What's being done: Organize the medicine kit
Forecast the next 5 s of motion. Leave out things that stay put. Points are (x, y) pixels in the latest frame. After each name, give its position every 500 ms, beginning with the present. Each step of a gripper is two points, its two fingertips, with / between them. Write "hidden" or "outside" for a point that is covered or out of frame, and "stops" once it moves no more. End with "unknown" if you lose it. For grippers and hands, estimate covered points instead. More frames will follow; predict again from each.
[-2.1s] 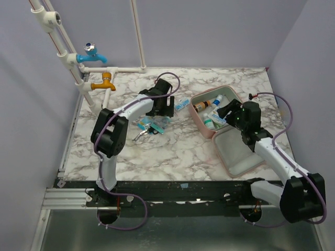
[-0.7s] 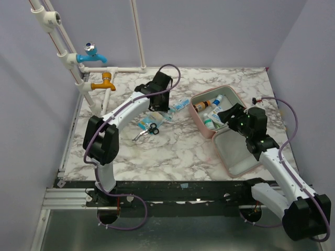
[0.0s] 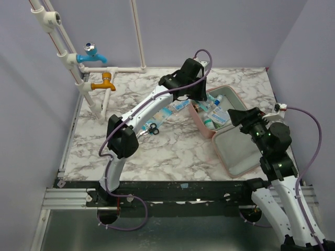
clear packet with teal strip: (206, 102) (222, 104) (229, 107) (230, 110) stops
robot's left gripper: (205, 98)/(205, 99) (223, 99)/(224, 99) (231, 103)/(232, 103) (229, 104)/(235, 100) (214, 105)/(221, 101) (192, 98)/(202, 97) (154, 110)/(167, 108) (132, 135)/(143, 128) (132, 142)/(141, 133) stops
robot's right gripper: (229, 110)/(237, 114) (230, 113)/(237, 117) (230, 115)/(236, 119) (230, 116)/(235, 119) (224, 117)/(230, 120) (215, 119)/(222, 121) (191, 128)/(198, 129) (166, 133)/(176, 133) (161, 130)/(171, 131) (155, 131)/(164, 131) (150, 130)/(157, 130)

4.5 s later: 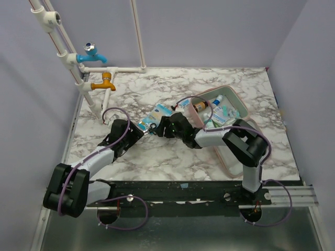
black-handled scissors: (147, 132) (146, 132) (145, 132) (147, 134) (152, 131) (166, 120) (196, 107) (221, 101) (229, 102) (230, 106) (231, 110)
robot's left gripper: (133, 140)/(142, 132) (134, 140)/(143, 132) (134, 140)/(143, 131) (136, 140)/(145, 132) (135, 125)/(145, 119) (133, 129)/(144, 123) (133, 128)/(143, 122) (135, 131)/(146, 126) (138, 134)/(148, 129) stops
robot's right gripper: (155, 131)/(164, 131) (151, 130)/(157, 130) (153, 132)/(153, 131) (157, 134)/(157, 134) (162, 133)/(162, 133) (172, 121)/(172, 121) (203, 110)/(203, 110) (228, 103)/(228, 103) (237, 108)/(237, 108) (237, 110)/(237, 113) (232, 91)/(237, 97)

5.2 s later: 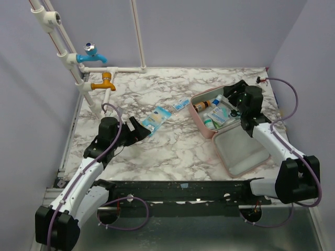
large blue cotton swab pouch: (156, 121) (156, 121) (156, 121) (155, 121) (153, 120) (151, 119) (153, 122) (160, 132) (168, 143) (173, 151) (174, 153)
robot's left gripper: (138, 136)/(150, 131) (135, 131)/(149, 125) (132, 131)/(145, 124) (130, 133)/(143, 125) (130, 135)/(143, 127) (129, 136)/(142, 128) (130, 138)/(143, 130) (131, 139)/(144, 132) (139, 145)/(150, 140) (147, 149)/(158, 145) (149, 149)/(159, 144)
robot's right gripper: (224, 88)/(231, 93) (188, 98)/(197, 100) (159, 112)/(171, 112) (154, 122)/(165, 125) (152, 122)/(161, 127) (153, 123)/(155, 125) (156, 124)/(156, 124) (166, 135)/(166, 135) (175, 143)/(175, 143) (177, 143)/(177, 143) (180, 148)/(185, 146)

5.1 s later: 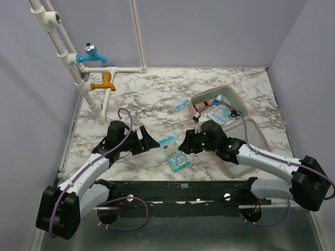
large blue cotton swab pouch: (174, 153) (174, 153) (174, 153) (173, 152) (174, 144) (187, 123) (208, 106) (222, 102) (224, 103) (225, 104) (227, 104)
robot's left gripper: (149, 149)/(159, 144) (144, 148)/(156, 143) (139, 147)/(151, 142) (139, 146)/(151, 142) (139, 147)/(151, 142) (138, 146)/(151, 142) (139, 146)/(151, 142) (142, 146)/(153, 142) stops
robot's right gripper: (179, 149)/(185, 147) (170, 154)/(181, 150) (168, 154)/(178, 150) (171, 153)/(171, 153) (174, 148)/(174, 148) (192, 120)/(192, 120) (208, 100)/(208, 100) (223, 100)/(223, 100) (225, 103)/(225, 103) (225, 108)/(232, 104) (226, 95)/(235, 91)

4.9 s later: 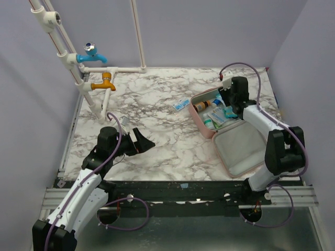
robot's right gripper: (227, 98)/(236, 94) (204, 90)/(214, 83) (179, 107)/(187, 98) (168, 119)/(176, 112) (168, 115)/(176, 108) (169, 111)/(177, 106) (176, 107)/(177, 107) (177, 111)/(177, 111) (171, 117)/(171, 117) (187, 104)/(187, 104) (204, 106)/(204, 106)

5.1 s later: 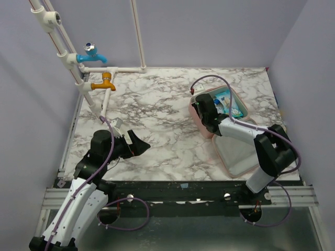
pink medicine case: (229, 131) (229, 130) (223, 128) (209, 125) (198, 124) (194, 123) stops
large blue cotton swab pouch: (229, 104) (228, 104) (222, 101) (205, 100) (188, 101) (182, 101) stops
white bottle with blue label: (216, 101) (216, 101) hidden hidden hidden hidden (169, 107) stops
white bottle with green label: hidden (208, 122) (202, 122) (189, 125) (180, 127) (177, 128) stops
white gauze packet: (218, 116) hidden hidden hidden hidden hidden (180, 117) stops
robot's left gripper: (137, 147)/(149, 145) (137, 148)/(149, 145) (136, 148)/(149, 145) (135, 147)/(148, 145) (134, 147)/(147, 145) (136, 147)/(148, 146) (149, 153)/(159, 153) (168, 159)/(178, 160) (183, 157)/(194, 155) (195, 149)/(204, 145) (196, 148)/(204, 142)
robot's right gripper: (203, 106)/(203, 106) (190, 105)/(190, 105) (183, 107)/(183, 107) (166, 113)/(166, 113) (153, 122)/(153, 122) (170, 107)/(170, 107) (211, 119)/(211, 119) (225, 129)/(225, 129) (233, 131)/(233, 131) stops

